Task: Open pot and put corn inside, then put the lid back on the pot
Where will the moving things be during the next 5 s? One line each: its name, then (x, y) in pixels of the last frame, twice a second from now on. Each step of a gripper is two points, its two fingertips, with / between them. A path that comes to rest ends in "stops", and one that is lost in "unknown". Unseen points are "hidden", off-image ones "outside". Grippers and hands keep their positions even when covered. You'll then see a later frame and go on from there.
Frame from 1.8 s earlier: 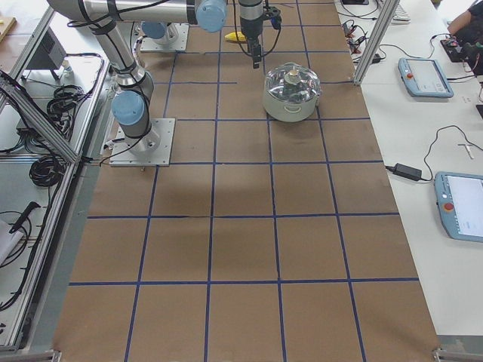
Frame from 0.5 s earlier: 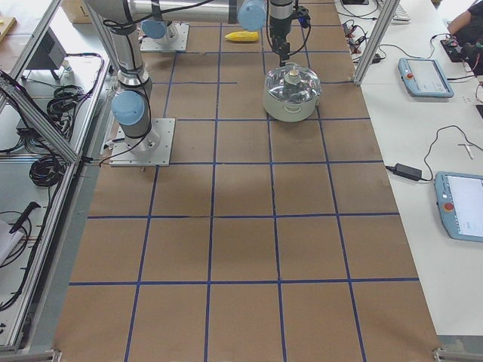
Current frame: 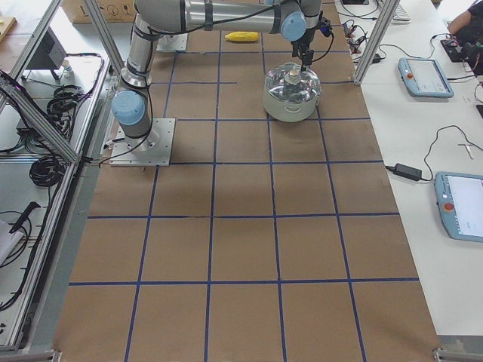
glass pot lid: (292, 82) (292, 82) (292, 82) (292, 82) (292, 81) (291, 79) (291, 77) (281, 61) (268, 54) (256, 59) (251, 62)
yellow corn cob: (241, 36) (241, 36) (241, 36) (241, 36) (241, 36) (241, 36) (241, 36) (241, 36) (242, 36) (242, 35) (253, 38)
robot's left gripper: outside outside outside outside outside outside/(262, 3) (256, 8)/(256, 17) (254, 23)/(253, 32) (249, 31)/(248, 40) (248, 35)/(248, 41) (255, 38)/(256, 41)
robot's right gripper: (294, 58)/(302, 71) (296, 67)/(303, 80) (292, 71)/(299, 83) (291, 72)/(297, 82) (290, 73)/(296, 82) (291, 73)/(296, 81) (291, 70)/(295, 77) (281, 51)/(286, 58) (263, 39)/(267, 47) (255, 46)/(258, 54) (252, 47)/(255, 55)

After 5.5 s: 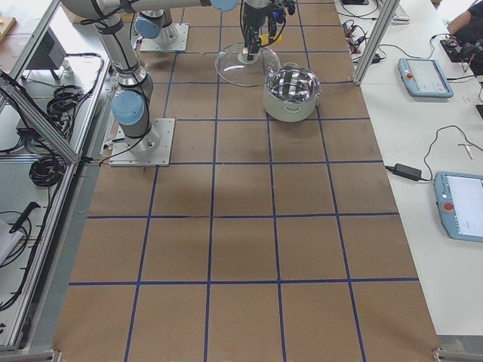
glass pot lid: (248, 65) (249, 69) (249, 72) (250, 73) (250, 73) (257, 71) (269, 68) (280, 66) (287, 71) (293, 76) (293, 78)
yellow corn cob: (265, 40) (278, 49) (286, 60) (289, 73) (291, 88) (292, 94) stops
robot's left gripper: (270, 40)/(270, 42) (284, 49)/(284, 51) (295, 61)/(295, 64) (299, 66)/(299, 69) (302, 68)/(302, 74) (303, 54)/(304, 65) (288, 22)/(289, 32) outside outside outside outside
robot's right gripper: (247, 52)/(250, 60) (248, 56)/(251, 65) (249, 60)/(252, 68) (249, 61)/(252, 69) (249, 61)/(252, 69) (250, 60)/(252, 68) (260, 55)/(263, 64) (280, 54)/(285, 62) (291, 60)/(296, 67) (293, 67)/(298, 75) (292, 70)/(297, 77)

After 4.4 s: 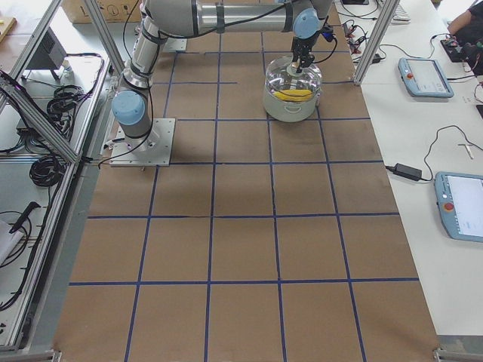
robot's right gripper: (293, 66)/(298, 73) (292, 69)/(297, 76) (292, 70)/(297, 77) (292, 70)/(296, 77) (291, 70)/(296, 77) (292, 71)/(296, 78) (293, 70)/(298, 77) (293, 66)/(300, 77) (292, 53)/(300, 64) (274, 45)/(282, 57) (261, 51)/(267, 63)

